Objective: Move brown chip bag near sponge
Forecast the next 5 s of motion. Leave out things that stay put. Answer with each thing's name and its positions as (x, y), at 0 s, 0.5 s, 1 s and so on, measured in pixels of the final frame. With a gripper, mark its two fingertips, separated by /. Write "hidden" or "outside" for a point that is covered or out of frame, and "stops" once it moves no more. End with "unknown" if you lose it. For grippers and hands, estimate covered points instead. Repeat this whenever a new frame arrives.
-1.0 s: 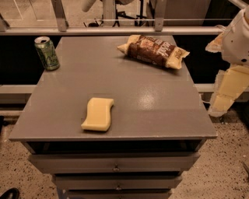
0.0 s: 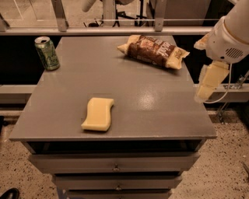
brown chip bag: (153, 52) (153, 52) (153, 52) (153, 51) (150, 49) (141, 51) (131, 58) (120, 79) (114, 88) stops
yellow sponge: (98, 114) (98, 114) (98, 114) (98, 114) (98, 114) (98, 114) (98, 114) (96, 117) (91, 120) stops
robot gripper: (198, 100)/(195, 46) (184, 88)/(183, 45) (170, 75)/(172, 43) (159, 63)/(162, 44) (154, 54)/(156, 49) (149, 50)/(151, 45) (142, 55)/(144, 48) (130, 76)/(132, 69) (123, 86)/(126, 79) (133, 94)/(132, 69) (142, 102)/(138, 59)

